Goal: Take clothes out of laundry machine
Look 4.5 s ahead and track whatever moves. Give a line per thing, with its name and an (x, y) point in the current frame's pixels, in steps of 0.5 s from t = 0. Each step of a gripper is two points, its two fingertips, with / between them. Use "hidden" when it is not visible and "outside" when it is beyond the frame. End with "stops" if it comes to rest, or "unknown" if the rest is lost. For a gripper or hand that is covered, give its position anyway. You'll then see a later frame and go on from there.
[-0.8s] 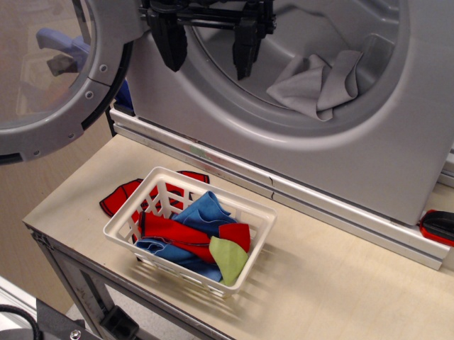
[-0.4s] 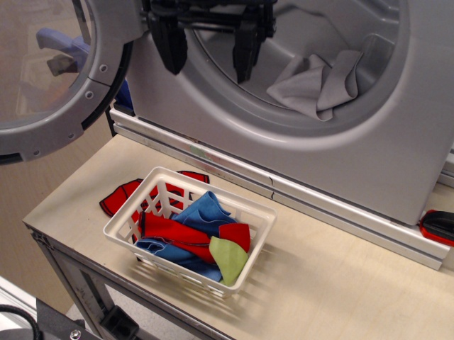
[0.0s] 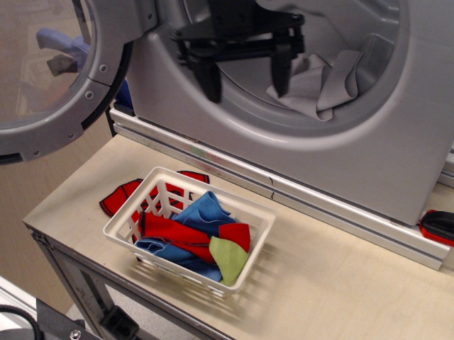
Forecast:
grey cloth: (318, 85) (318, 85) (317, 84) (317, 81) (318, 78) (311, 84) (299, 96) (252, 114) (214, 182) (201, 210)
black robot gripper: (215, 103)/(281, 97) (253, 108)/(312, 93) (286, 111)/(338, 89) (297, 111)/(344, 86) (297, 108)/(322, 93) (285, 111)/(300, 103) (266, 119)/(281, 112) (213, 135)/(228, 130) (178, 194)/(192, 192) (177, 221)/(192, 220)

